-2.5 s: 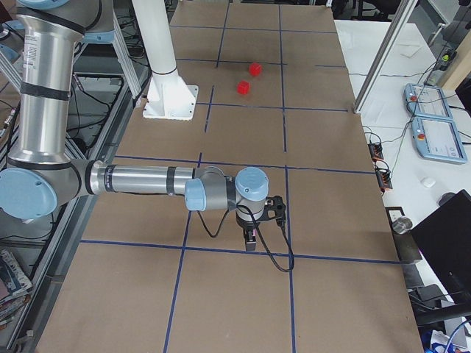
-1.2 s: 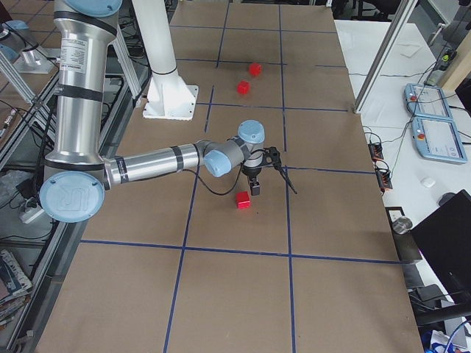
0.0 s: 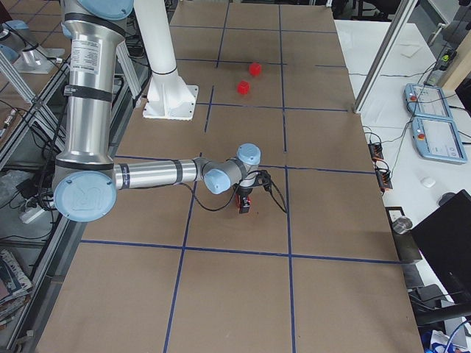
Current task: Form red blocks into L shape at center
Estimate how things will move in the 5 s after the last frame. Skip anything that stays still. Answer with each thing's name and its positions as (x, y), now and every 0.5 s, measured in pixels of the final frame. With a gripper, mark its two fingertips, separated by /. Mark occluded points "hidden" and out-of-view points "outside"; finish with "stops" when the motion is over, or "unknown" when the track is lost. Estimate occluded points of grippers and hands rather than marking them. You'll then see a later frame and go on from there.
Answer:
red block: (243, 200) (254, 176) (261, 146) (257, 113) (252, 106) (249, 101) stops
robot's left gripper: outside/(243, 1) outside/(243, 1) outside/(243, 1) outside/(243, 1) outside/(243, 1) outside/(243, 1) outside/(243, 1) outside/(243, 1) outside/(245, 0) outside outside
robot's right gripper: (238, 198)/(241, 212) (243, 187)/(246, 197) (257, 141)/(258, 150) (254, 107)/(253, 114) (247, 99)/(245, 106) (246, 101)/(245, 108) (246, 101)/(245, 109) (256, 90)/(254, 101) (279, 92)/(279, 105) (300, 132)/(306, 149) (285, 187)/(295, 208)

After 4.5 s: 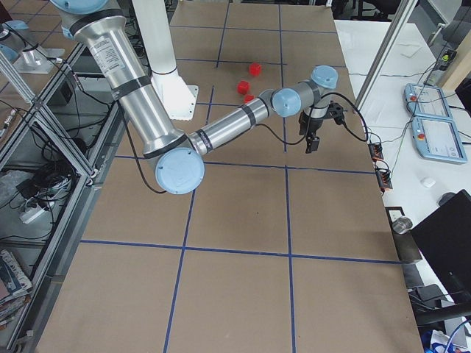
red block: (243, 88) (243, 88) (243, 88) (243, 88) (243, 88) (243, 88) (243, 88) (243, 88) (250, 92) (257, 96) (261, 100)
robot's left gripper: outside outside (264, 15)/(259, 20) (255, 47)/(251, 55) (251, 70)/(246, 78) (245, 80)/(241, 88) (244, 86)/(240, 94) (244, 89)/(241, 94) (258, 83)/(256, 89) (266, 92)/(266, 98) (259, 100)/(259, 106)
robot's right gripper: (301, 136)/(307, 152) (283, 190)/(292, 211) (253, 214)/(259, 238) stops

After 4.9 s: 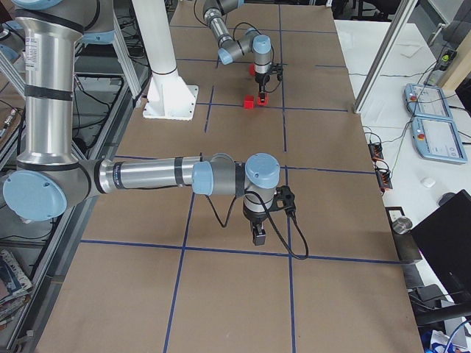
robot's left gripper: (261, 98)/(261, 104) (255, 102)/(255, 108) (255, 102)/(254, 108) (255, 102)/(254, 108) (255, 102)/(254, 108) (255, 102)/(254, 108) (255, 100)/(254, 109) (261, 91)/(260, 101) (267, 69)/(264, 77) (264, 59)/(257, 66) (263, 63)/(256, 69)

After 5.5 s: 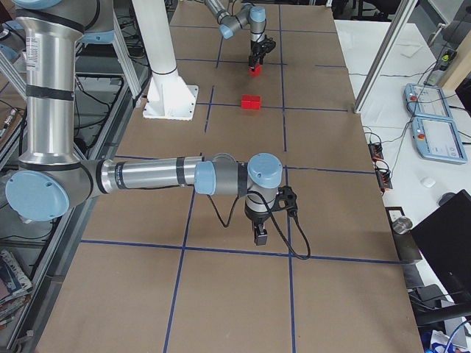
red block: (255, 69) (254, 70) (254, 72) (255, 72) (256, 79) (258, 85) (260, 92) (258, 93) (257, 95) stops
robot's left gripper: (259, 67)/(252, 73) (254, 72)/(248, 78) (255, 74)/(252, 79) (254, 74)/(255, 79) (250, 76)/(258, 79) (252, 87)/(262, 87) (254, 95)/(263, 95) (251, 98)/(260, 97) stops

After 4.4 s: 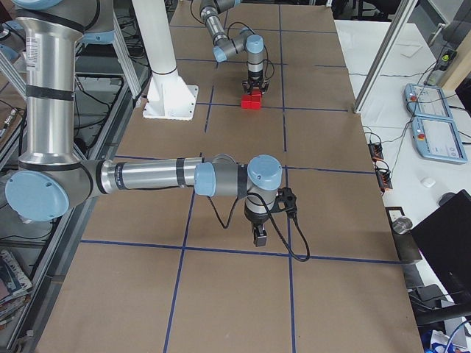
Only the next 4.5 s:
robot's left gripper: (250, 99)/(259, 99) (249, 99)/(258, 99) (249, 100)/(259, 99) (246, 97)/(262, 97) (244, 82)/(259, 85) (243, 55)/(254, 62) (253, 30)/(255, 38) (263, 4)/(261, 11) outside outside

